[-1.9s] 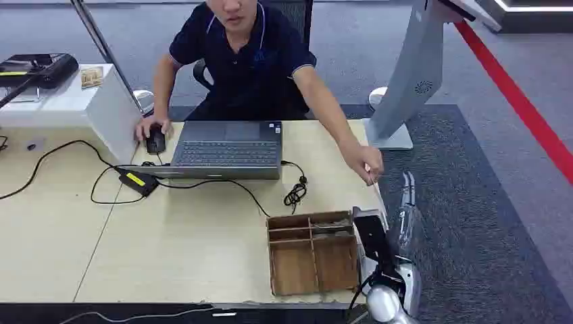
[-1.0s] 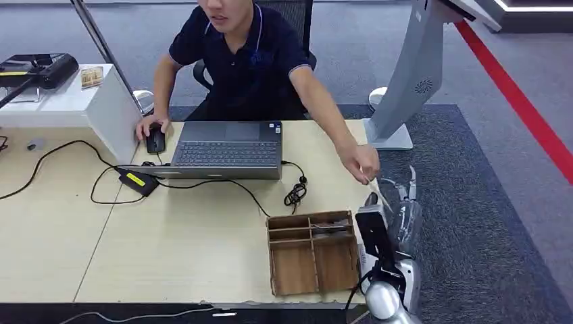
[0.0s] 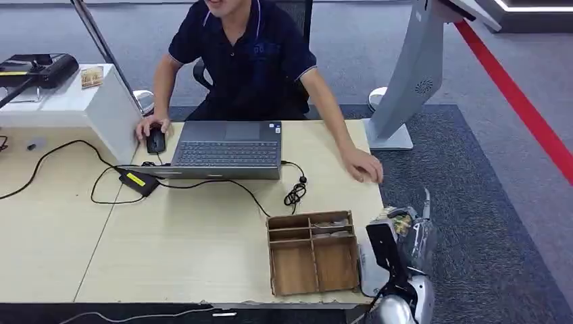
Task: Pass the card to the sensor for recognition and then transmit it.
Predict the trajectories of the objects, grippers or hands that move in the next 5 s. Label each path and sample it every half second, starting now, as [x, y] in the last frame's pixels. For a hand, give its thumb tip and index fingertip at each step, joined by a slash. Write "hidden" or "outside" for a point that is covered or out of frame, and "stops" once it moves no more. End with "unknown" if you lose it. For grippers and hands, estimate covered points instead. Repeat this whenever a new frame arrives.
yellow picture card: [393, 221] [406, 243] [401, 257] [400, 256] [405, 222] [388, 168] [365, 155] [350, 146] [358, 154] [361, 148] [365, 142]
robot hand: [384, 223]/[388, 215] [397, 243]/[401, 235] [391, 257]/[397, 251] [391, 256]/[395, 249] [396, 223]/[399, 215] [379, 173]/[381, 164] [360, 160]/[358, 150] [338, 155]/[345, 137] [322, 164]/[372, 119] [333, 189]/[381, 144] [343, 214]/[389, 169]
human hand on the left: [164, 132]/[147, 136] [164, 132]/[147, 136] [165, 133]/[148, 138] [165, 133]/[148, 138] [163, 132]/[147, 136] [163, 132]/[145, 137] [162, 132]/[145, 136] [162, 132]/[145, 136] [163, 132]/[149, 138] [165, 134]/[153, 140] [168, 136]/[157, 142]
human hand on the right: [361, 180]/[375, 181] [361, 171]/[374, 173] [361, 171]/[375, 173] [361, 171]/[375, 173] [364, 170]/[380, 173] [365, 142]/[369, 153] [338, 131]/[351, 147] [322, 122]/[336, 136] [348, 151]/[361, 153] [354, 150]/[363, 150] [360, 150]/[365, 147]

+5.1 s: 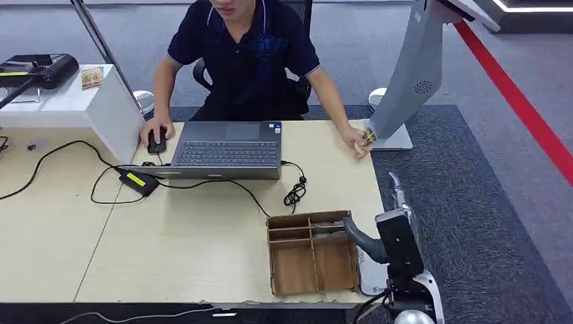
robot hand: [346, 219]/[390, 174] [338, 226]/[371, 174] [329, 234]/[352, 178] [314, 251]/[332, 192] [304, 262]/[321, 202] [304, 261]/[323, 203] [312, 255]/[329, 202] [320, 249]/[342, 199] [326, 245]/[351, 196] [327, 242]/[353, 192] [329, 239]/[354, 190]

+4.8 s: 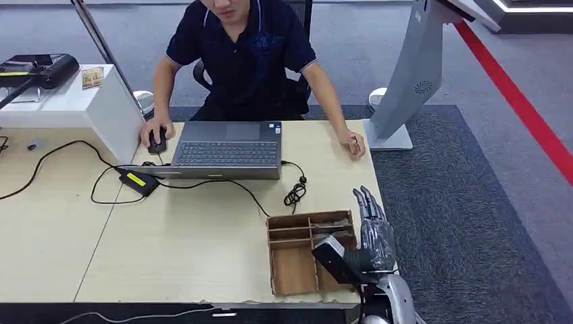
robot hand: [329, 239]/[354, 190] [329, 239]/[354, 190] [329, 239]/[354, 190] [329, 239]/[354, 190] [329, 239]/[353, 190] [327, 238]/[351, 191] [323, 237]/[345, 196] [320, 237]/[337, 203] [319, 237]/[328, 211] [319, 236]/[327, 219] [320, 235]/[326, 222]

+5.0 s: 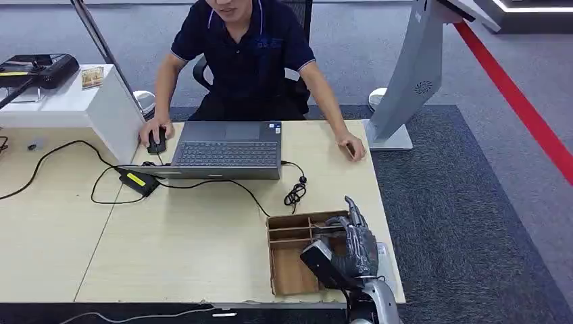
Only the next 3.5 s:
yellow picture card: [349, 149] [349, 149] [349, 149] [349, 149] [349, 149] [351, 149] [385, 135] [372, 140]
tan picture card: [330, 228] [331, 229] [332, 229] [333, 228] [334, 226] [372, 198] [403, 181] [372, 158]
robot hand: [320, 235]/[326, 222] [320, 235]/[326, 223] [322, 235]/[327, 224] [324, 235]/[328, 225] [326, 234]/[329, 223] [367, 208]/[366, 199] [399, 192]/[398, 184] [368, 170]/[368, 161]
human hand on the right: [349, 158]/[355, 160] [349, 158]/[355, 160] [349, 158]/[355, 160] [349, 158]/[355, 160] [350, 158]/[355, 160] [351, 158]/[356, 159] [389, 134]/[394, 143] [368, 144]/[372, 150]

